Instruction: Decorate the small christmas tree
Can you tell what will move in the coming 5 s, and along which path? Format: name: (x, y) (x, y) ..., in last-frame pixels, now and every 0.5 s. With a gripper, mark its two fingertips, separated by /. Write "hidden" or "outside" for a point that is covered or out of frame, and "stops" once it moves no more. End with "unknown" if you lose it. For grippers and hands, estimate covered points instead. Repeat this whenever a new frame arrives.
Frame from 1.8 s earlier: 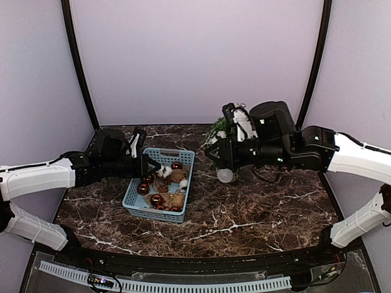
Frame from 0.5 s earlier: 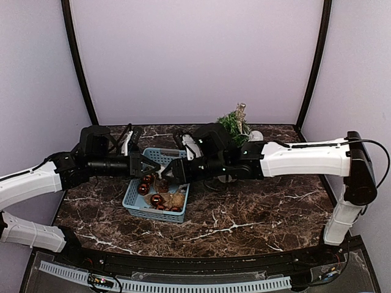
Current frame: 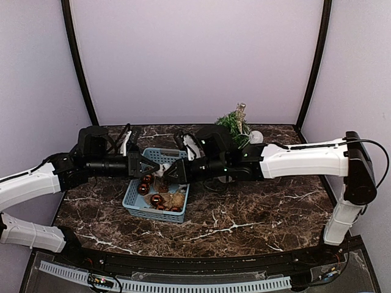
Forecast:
white cotton boll ornament: (162, 170) (158, 170) (151, 168) (150, 167) (169, 158) (193, 145) (226, 143) (238, 156) (241, 160) (237, 158) (236, 157)
robot's left gripper: (159, 168)/(159, 168) (153, 166)/(153, 165) (146, 163)/(146, 163) (146, 164)/(146, 164) (146, 168)/(147, 167) (137, 167)/(149, 159) (133, 163)/(146, 158) (129, 161)/(143, 159) (128, 162)/(143, 160) stops
robot's right gripper: (165, 175)/(169, 175) (162, 175)/(173, 174) (151, 179)/(163, 179) (147, 181)/(154, 181) (152, 178)/(153, 178) (172, 169)/(173, 169) (240, 164)/(241, 164) (250, 173)/(251, 173) (245, 171)/(246, 171) (242, 167)/(242, 167) (240, 166)/(241, 166)

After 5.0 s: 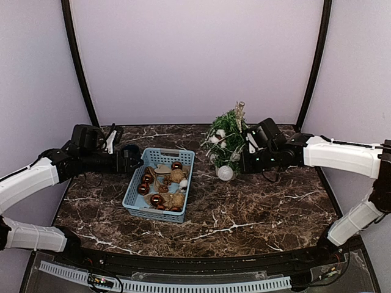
wooden heart ornament: (162, 170) (162, 170) (162, 170) (162, 170) (162, 170) (162, 170) (162, 170) (162, 170) (162, 170) (160, 168) (155, 164)
robot's left gripper: (129, 164)/(143, 162) (128, 164)/(142, 163) (126, 164)/(140, 163) (121, 169)/(134, 166) (134, 185)/(146, 184) (153, 164)/(164, 163) (157, 166)/(166, 167) (159, 168)/(162, 168) (159, 165)/(163, 166) (161, 165)/(162, 166) (156, 156)/(156, 156)
robot's right gripper: (240, 166)/(241, 166) (241, 164)/(249, 164) (247, 161)/(259, 161) (255, 151)/(266, 154) (247, 165)/(257, 168) (247, 163)/(258, 166) (252, 161)/(264, 165) (258, 143)/(270, 148) (258, 145)/(271, 149) (266, 142)/(278, 147) (266, 146)/(275, 153)

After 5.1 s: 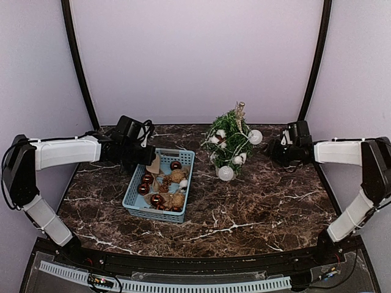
white cotton boll ornament: (239, 159) (237, 160) (234, 161) (227, 164) (214, 163) (202, 161) (193, 157) (193, 157) (193, 157) hidden hidden
wooden heart ornament: (153, 164) (154, 163) (153, 163) (152, 163) (150, 162) (149, 162) (147, 161) (149, 159) (172, 173) (202, 187) (223, 197)
small potted christmas tree: (230, 144) (230, 144) (229, 145) (226, 146) (222, 147) (217, 148) stops
robot's left gripper: (154, 157)/(155, 157) (152, 150)/(153, 151) (151, 152)/(152, 152) (150, 151)/(150, 151) (148, 151)/(148, 151) (146, 152)/(147, 152) (144, 148)/(144, 149) (147, 146)/(147, 146) (169, 158)/(169, 159) (217, 176)/(217, 177) (227, 183)/(227, 183)
robot's right gripper: (261, 151)/(270, 157) (246, 156)/(252, 161) (237, 160)/(243, 164) (237, 167)/(243, 171) (235, 172)/(240, 176) (229, 176)/(234, 180) (224, 180)/(229, 184) (234, 179)/(241, 185) (264, 167)/(272, 174) (253, 166)/(254, 165) (232, 189)/(232, 185)

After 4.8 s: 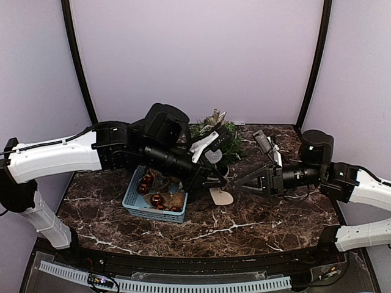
wooden heart ornament: (221, 197) (225, 197) (231, 195) (242, 188) (250, 182) (256, 176) (251, 173) (249, 171) (250, 168) (246, 169) (246, 170)
robot's left gripper: (225, 183)/(225, 184) (230, 182)/(230, 182) (231, 182)/(232, 182) (240, 173)/(241, 174) (232, 161)/(242, 169) (215, 142)/(228, 149) (186, 136)/(199, 140) (183, 136)/(196, 140) stops
robot's right gripper: (236, 187)/(235, 182) (230, 190)/(230, 185) (229, 185)/(229, 184) (244, 172)/(244, 172) (256, 168)/(257, 168) (257, 164)/(258, 164) (253, 158)/(253, 158) (249, 159)/(250, 159) (250, 157)/(251, 157) (246, 159)/(247, 159) (244, 161)/(245, 161)

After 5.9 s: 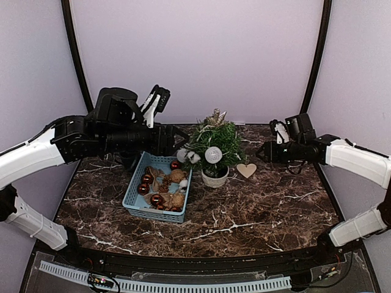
burlap bow: (155, 178) (155, 178) (155, 178) (155, 178) (155, 178) (154, 179) (153, 179) (150, 172) (150, 164) (178, 175) (196, 185)
robot's left gripper: (172, 134)/(188, 138) (160, 138)/(177, 140) (146, 159)/(161, 158) (145, 174)/(157, 172) (153, 177)/(161, 176) (149, 169)/(155, 169) (149, 173)/(152, 173) (149, 166)/(149, 166) (143, 156)/(143, 156) (180, 159)/(180, 160) (202, 174)/(202, 175)
robot's right gripper: (257, 154)/(267, 155) (261, 150)/(272, 152) (274, 135)/(286, 138) (275, 142)/(286, 146) (272, 147)/(282, 150) (270, 149)/(280, 152) (269, 149)/(279, 153) (271, 149)/(282, 153) (272, 144)/(281, 148) (242, 150)/(248, 149) (212, 176)/(217, 173)

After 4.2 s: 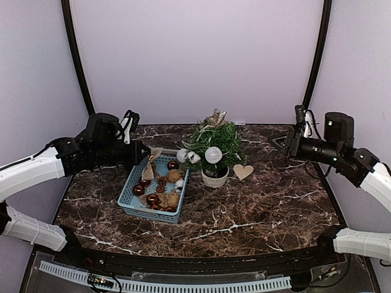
burlap bow: (151, 162) (193, 182) (198, 187) (210, 177) (247, 130) (237, 126) (233, 129) (231, 133) (229, 139) stops
robot's left gripper: (150, 151)/(150, 151) (195, 168)/(195, 169) (203, 173)/(203, 174) (194, 168)/(208, 179) (176, 156)/(197, 165) (174, 158)/(194, 165) (174, 156)/(195, 163) (174, 156)/(195, 162) (175, 158)/(195, 164) (173, 158)/(192, 164) (172, 159)/(191, 165)
robot's right gripper: (268, 139)/(276, 142) (224, 167)/(230, 164) (209, 173)/(213, 172) (211, 172)/(211, 172) (259, 122)/(259, 122) (248, 118)/(248, 118) (243, 126)/(243, 126) (242, 127)/(242, 127) (240, 133)/(240, 133) (239, 136)/(239, 136) (239, 137)/(240, 137)

